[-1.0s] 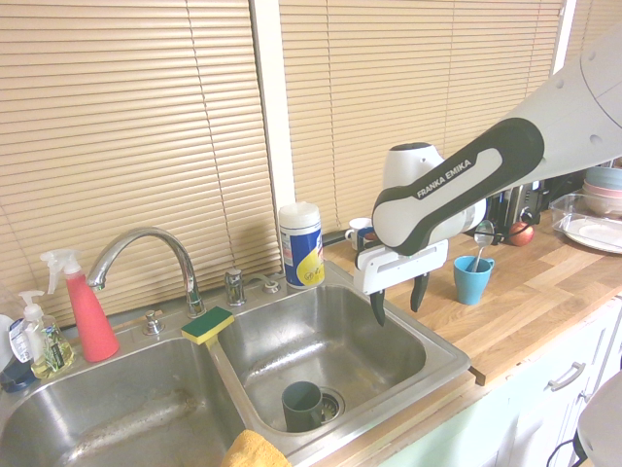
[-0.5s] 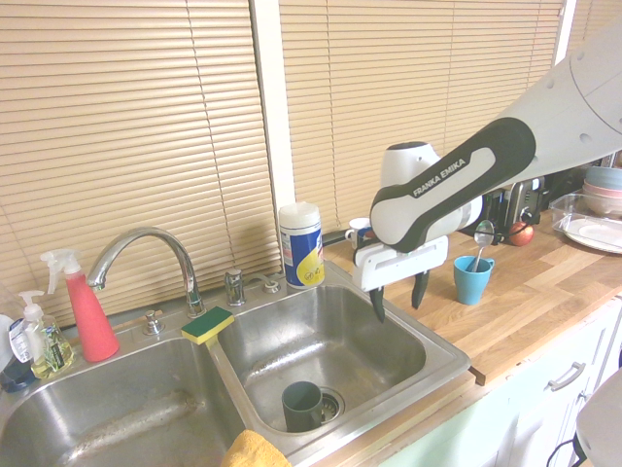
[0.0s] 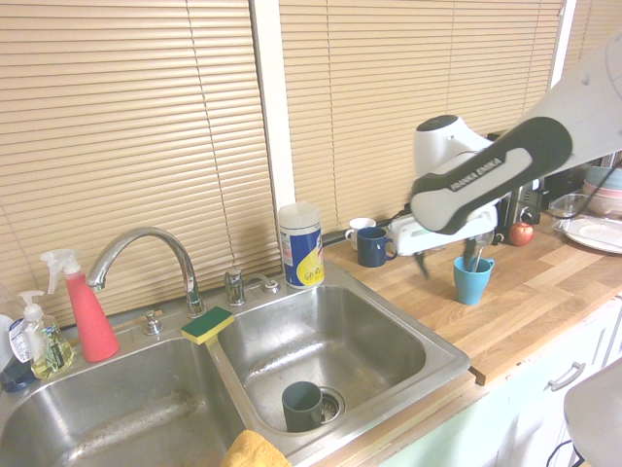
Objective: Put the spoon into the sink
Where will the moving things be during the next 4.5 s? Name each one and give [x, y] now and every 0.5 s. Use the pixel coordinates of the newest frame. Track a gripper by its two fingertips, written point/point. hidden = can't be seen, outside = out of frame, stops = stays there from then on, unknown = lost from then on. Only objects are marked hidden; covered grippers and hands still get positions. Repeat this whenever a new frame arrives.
metal spoon: [477, 257] [477, 257] [477, 257] [477, 257] [479, 258] [481, 259] [482, 259] [484, 257] [489, 231] [465, 190]
light blue mug: [472, 280] [472, 280] [472, 280] [472, 280] [472, 280] [475, 281] [481, 283] [486, 285] stops
robot gripper: [428, 278]/[466, 270] [460, 263]/[500, 257] [467, 258]/[506, 252] [467, 259]/[504, 254] [476, 257]/[499, 253] [481, 255]/[495, 252] [483, 253]/[492, 251] [486, 249]/[490, 248] [489, 217]/[494, 216] [463, 178]/[467, 177]

